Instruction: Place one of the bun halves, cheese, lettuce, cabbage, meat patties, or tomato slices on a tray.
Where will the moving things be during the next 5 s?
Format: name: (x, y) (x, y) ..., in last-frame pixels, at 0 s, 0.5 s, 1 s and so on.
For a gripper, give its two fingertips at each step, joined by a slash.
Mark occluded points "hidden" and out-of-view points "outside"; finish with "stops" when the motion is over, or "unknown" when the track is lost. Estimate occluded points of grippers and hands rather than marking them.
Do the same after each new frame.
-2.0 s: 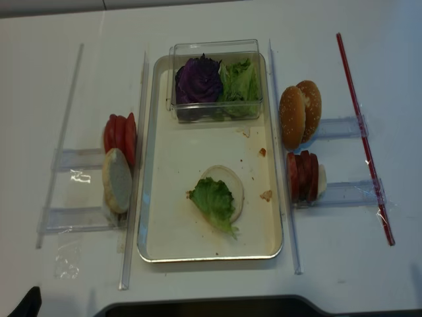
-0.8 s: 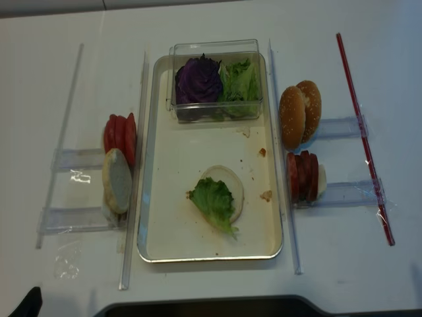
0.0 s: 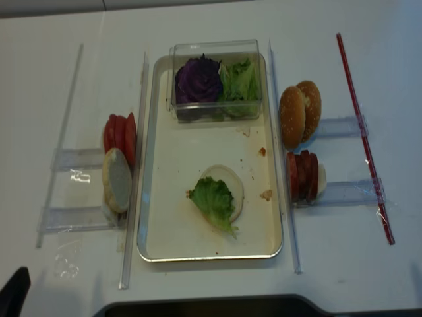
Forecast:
black robot gripper: (22, 267)/(27, 268) (1, 175)/(4, 176) (53, 92)/(58, 94) (74, 100)/(87, 103) (96, 108)/(117, 112) (114, 116)/(141, 121) (118, 124)/(143, 129) (122, 132)/(146, 137) (123, 137)/(145, 141) (123, 141)/(142, 145) (125, 141)/(134, 143)

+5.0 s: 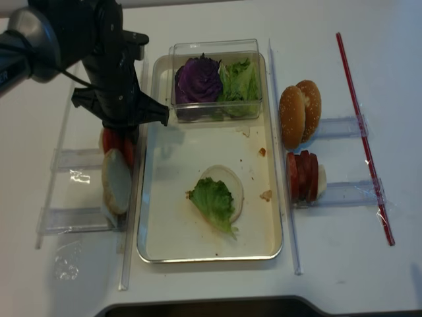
red tomato slice: (129, 140) (125, 135) (112, 103) (148, 125) (181, 139) (198, 141) (208, 158) (218, 165) (221, 183) (220, 186) (220, 188)
black robot gripper: (125, 141)/(134, 143) (121, 133)/(130, 135) (108, 101)/(116, 103) (145, 122)/(152, 121) (177, 137)/(183, 134) (193, 140)/(199, 136) (204, 157)/(209, 153) (214, 165)/(220, 160) (218, 182)/(223, 177) (217, 185)/(222, 180) (217, 188)/(222, 182)

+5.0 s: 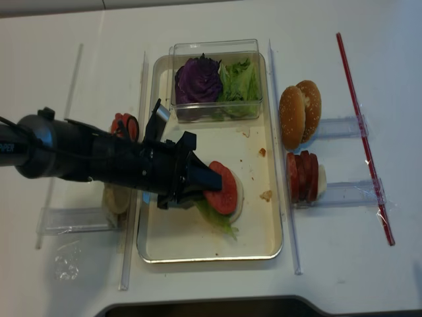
black robot gripper: (217, 188)/(222, 182) (214, 191)/(223, 181) (205, 193)/(228, 172) (196, 183)/(217, 169) (187, 173)/(207, 166) (160, 147)/(182, 146) (122, 117)/(147, 123) (71, 92)/(100, 98) (32, 66)/(61, 68) (17, 78)/(42, 77) (9, 163)/(26, 160)

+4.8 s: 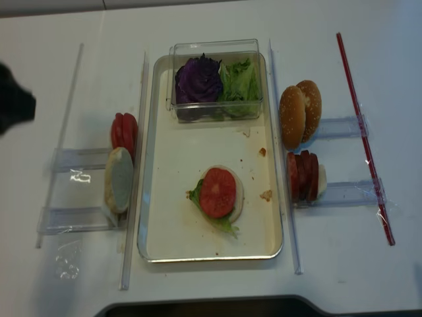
black robot gripper: (13, 112)/(35, 109) (5, 218)/(17, 214) (0, 298)/(9, 294) (0, 307)/(7, 303) (1, 305)/(5, 302) (5, 292)/(9, 291) (7, 284)/(12, 284) (10, 284)/(14, 284) stops

